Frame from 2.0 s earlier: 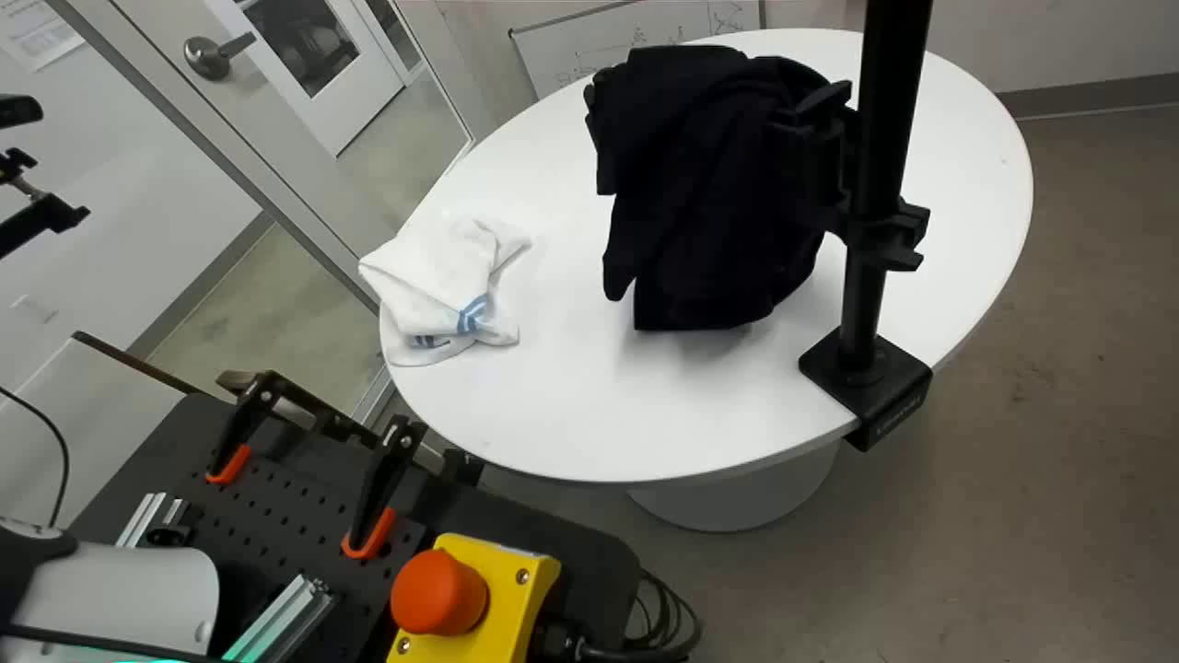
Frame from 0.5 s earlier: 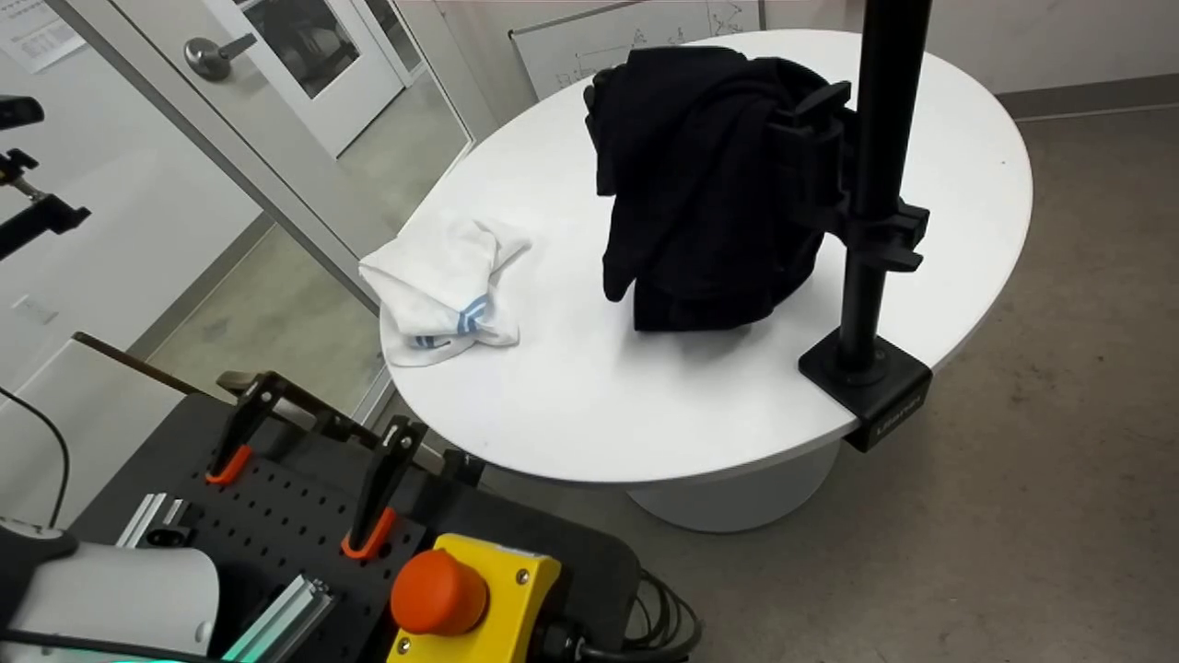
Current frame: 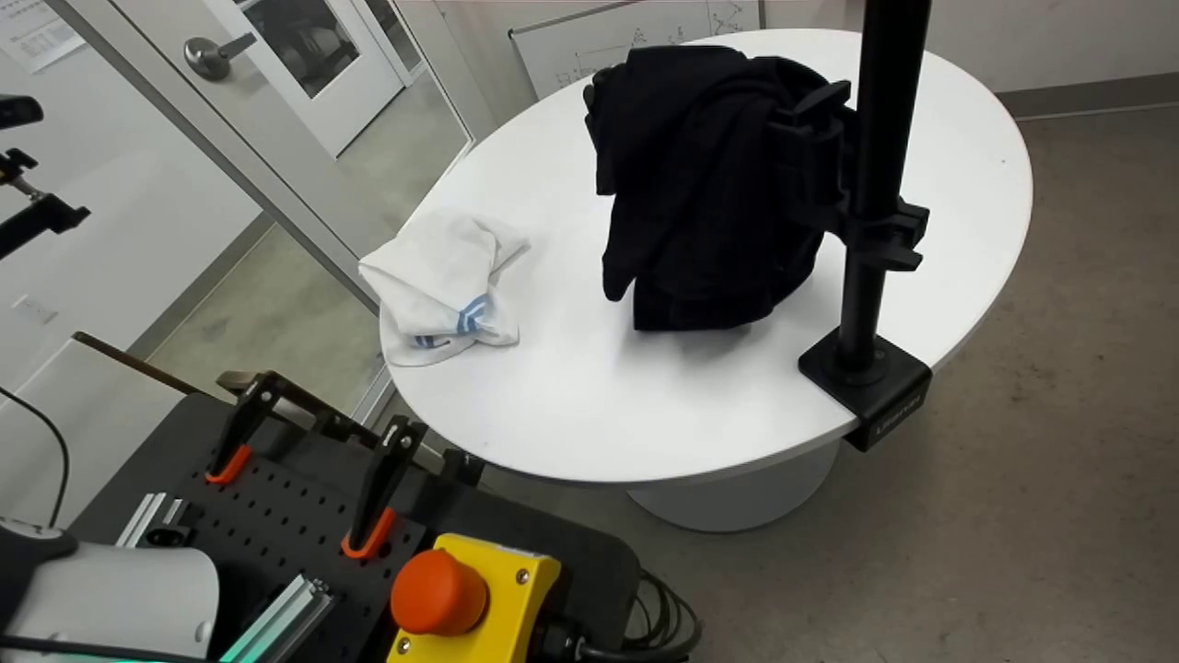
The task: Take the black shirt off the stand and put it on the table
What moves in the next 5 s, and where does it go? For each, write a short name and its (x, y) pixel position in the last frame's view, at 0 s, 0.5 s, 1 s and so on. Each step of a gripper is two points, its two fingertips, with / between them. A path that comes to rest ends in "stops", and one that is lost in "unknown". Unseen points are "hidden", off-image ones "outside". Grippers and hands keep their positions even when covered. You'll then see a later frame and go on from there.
black shirt: (709, 184) (709, 184) (709, 184) (709, 184) (709, 184) (709, 184) (710, 185) (713, 187) (714, 185) (709, 171) (680, 137)
robot gripper: outside outside outside outside outside outside (618, 38)/(693, 20) (640, 56)/(708, 54) (668, 69)/(709, 74) (684, 65)/(698, 68) (682, 59)/(695, 63)

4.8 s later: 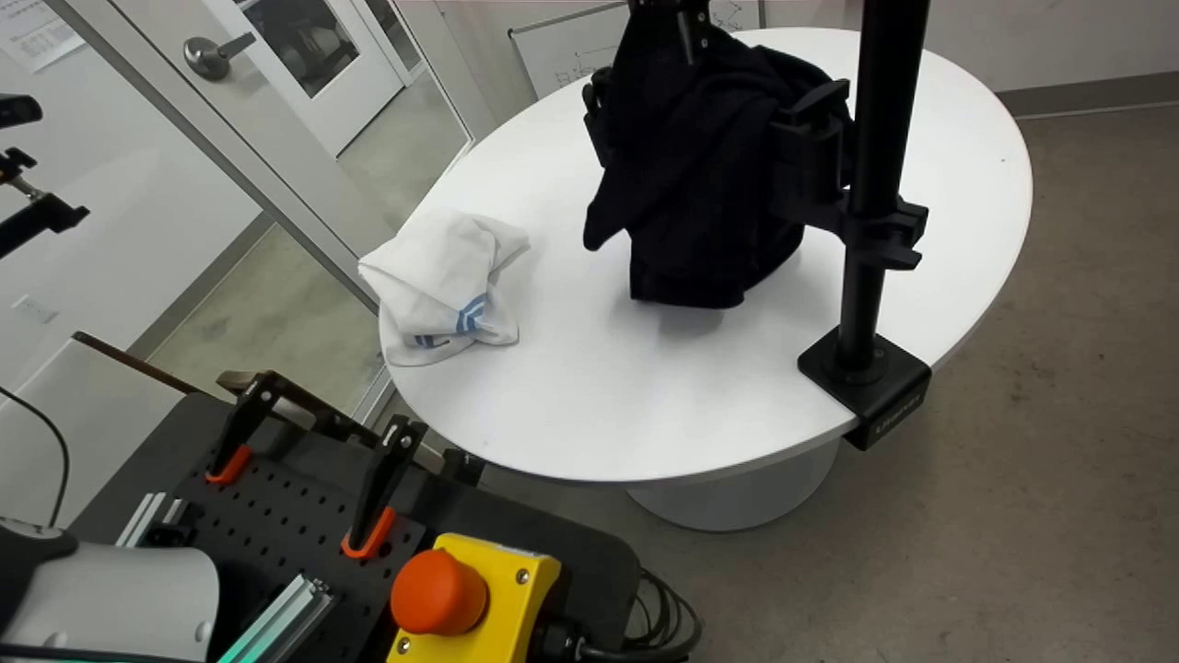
black shirt: (704, 158) (645, 104) (585, 51) (531, 12) (495, 34) (473, 62) (506, 115) (540, 168) (540, 197) (525, 194) (532, 212)
robot gripper: (682, 59)/(695, 63) outside outside outside outside outside outside (509, 107)/(521, 101) (495, 116)/(508, 110) (477, 115)/(490, 109) (463, 111)/(488, 95)

